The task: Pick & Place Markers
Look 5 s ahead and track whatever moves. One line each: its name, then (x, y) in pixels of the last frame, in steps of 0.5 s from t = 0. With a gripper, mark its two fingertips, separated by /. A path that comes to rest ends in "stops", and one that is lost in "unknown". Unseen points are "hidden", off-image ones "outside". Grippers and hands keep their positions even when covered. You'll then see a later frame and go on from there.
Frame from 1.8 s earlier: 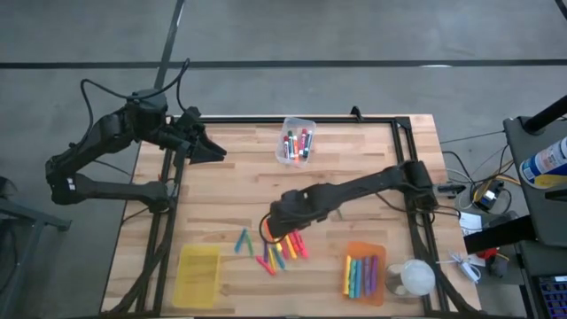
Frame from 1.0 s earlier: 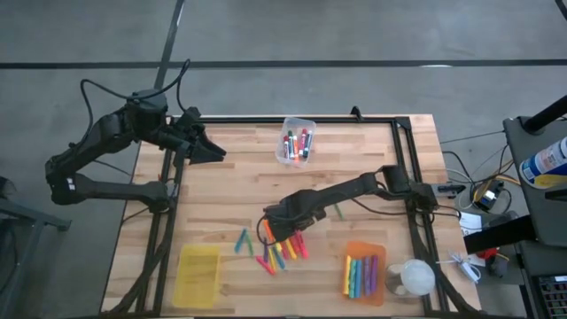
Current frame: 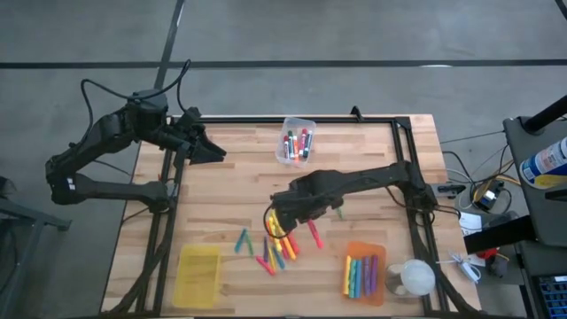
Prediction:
thick pink marker: (315, 233) (323, 261) (338, 266) (352, 270) (364, 273) stops
thick red marker: (291, 237) (291, 237) (291, 237) (291, 237) (291, 237) (291, 237) (291, 237) (292, 237) (294, 237) (307, 237) hidden
robot's right gripper: (304, 216)/(308, 214) (317, 240)/(321, 239) (362, 267)/(366, 267) (363, 261)/(368, 261) (356, 263)/(367, 262) (314, 241)/(325, 238) (281, 216)/(289, 213) (280, 227)/(287, 223) (284, 230)/(290, 227) (295, 224)/(297, 223) (337, 232)/(341, 231)

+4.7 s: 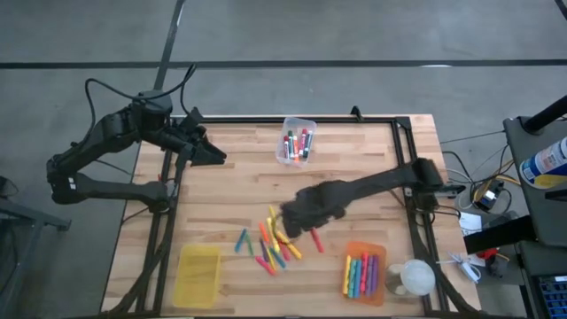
thick red marker: (315, 237) hidden hidden (362, 280) stops
thick orange marker: (289, 245) (289, 245) (289, 245) (289, 245) (289, 245) (289, 245) (289, 245) (289, 245) (289, 245) (302, 240) (310, 237)
robot's left gripper: (225, 156)/(224, 161) (227, 156)/(226, 161) (227, 156)/(226, 161) (227, 156)/(226, 161) (227, 157)/(226, 161) (227, 161)/(225, 165) (221, 165)/(219, 170) stops
robot's right gripper: (307, 225)/(310, 224) (345, 243)/(349, 242) (357, 263)/(361, 262) (359, 267)/(367, 267) (341, 263)/(351, 262) (291, 242)/(297, 240) (281, 236)/(287, 233) (289, 245)/(294, 241) (290, 251)/(295, 247) (293, 247)/(295, 245) (331, 247)/(335, 246)

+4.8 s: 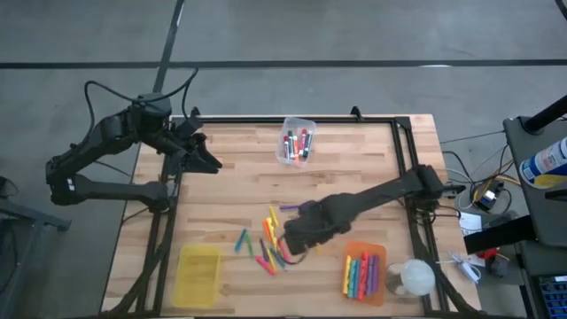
thick orange marker: (310, 237) hidden hidden hidden hidden (349, 276) (349, 276) (349, 276) (349, 276) (349, 276) hidden
robot's right gripper: (311, 241)/(314, 239) (348, 266)/(352, 266) (360, 278)/(364, 277) (359, 283)/(366, 282) (343, 269)/(353, 268) (305, 241)/(312, 239) (265, 227)/(274, 224) (268, 229)/(277, 225) (271, 234)/(278, 230) (271, 231)/(273, 230) (294, 223)/(297, 222)

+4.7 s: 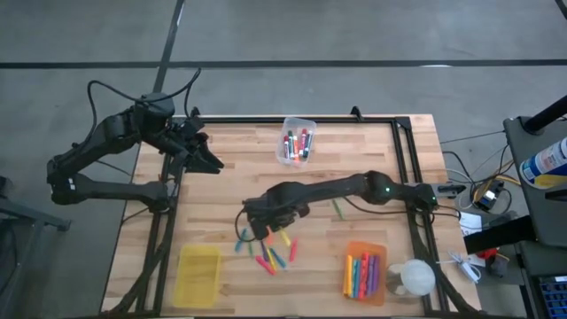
thick yellow marker: (280, 230) hidden hidden hidden (377, 276) stops
robot's left gripper: (222, 166)/(219, 171) (222, 166)/(219, 171) (222, 166)/(219, 171) (223, 166)/(221, 171) (224, 166)/(221, 171) (225, 166)/(222, 172) (237, 172)/(238, 177) (240, 195)/(247, 198) (240, 217)/(247, 221) (238, 225)/(245, 230) (237, 228)/(243, 232)
robot's right gripper: (277, 227)/(280, 226) (300, 226)/(303, 225) (329, 267)/(333, 267) (362, 276)/(366, 276) (366, 273)/(370, 273) (353, 273)/(367, 272) (326, 248)/(338, 243) (326, 224)/(336, 215) (328, 222)/(338, 211) stops

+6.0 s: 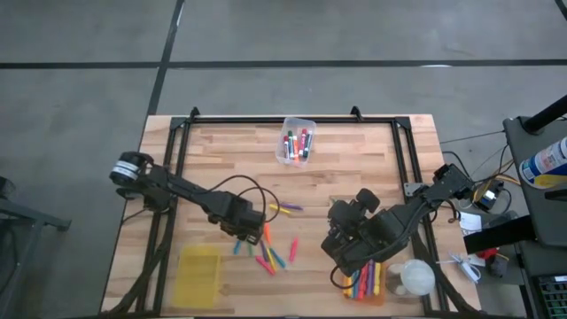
thin blue marker: (238, 243) (237, 242) (234, 242) (224, 246) (208, 257) hidden hidden hidden (205, 279) stops
robot's left gripper: (237, 232)/(243, 235) (237, 234)/(242, 237) (241, 234)/(242, 234) (232, 238)/(233, 238) (210, 253)/(211, 254) (202, 266)/(203, 266) (199, 268)/(206, 269) (217, 248)/(223, 250) (220, 230)/(225, 232) (223, 221)/(227, 222) (223, 219)/(228, 220)
robot's right gripper: (329, 221)/(338, 209) (330, 221)/(338, 209) (330, 221)/(338, 209) (328, 217)/(338, 207) (325, 208)/(335, 198) (323, 197)/(331, 186) (322, 197)/(329, 185) (331, 195)/(339, 185) (331, 206)/(339, 198) (335, 213)/(342, 206) (336, 210)/(337, 209)

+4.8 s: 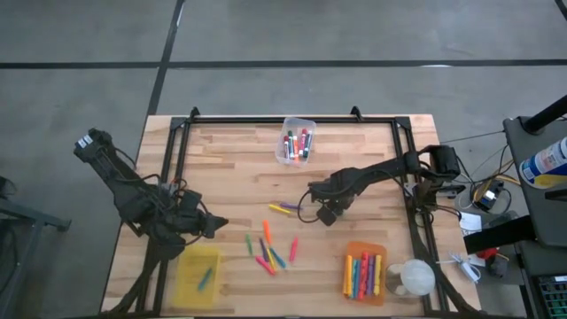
thin green marker: hidden hidden hidden (259, 203) (250, 204) (245, 212) (227, 234) (208, 262) (205, 277) stops
robot's left gripper: (223, 220)/(228, 221) (225, 211)/(229, 213) (228, 194)/(231, 197) (241, 190)/(243, 194) (245, 195)/(247, 199) (246, 198)/(246, 199) (231, 227)/(232, 228) (202, 255)/(203, 256) (199, 265)/(201, 266) (197, 265)/(203, 267) (208, 261)/(214, 263)
robot's right gripper: (337, 210)/(339, 208) (320, 205)/(321, 204) (281, 203)/(281, 202) (257, 206)/(257, 205) (248, 209)/(248, 207) (248, 209)/(250, 205) (280, 215)/(283, 204) (287, 211)/(291, 200) stops

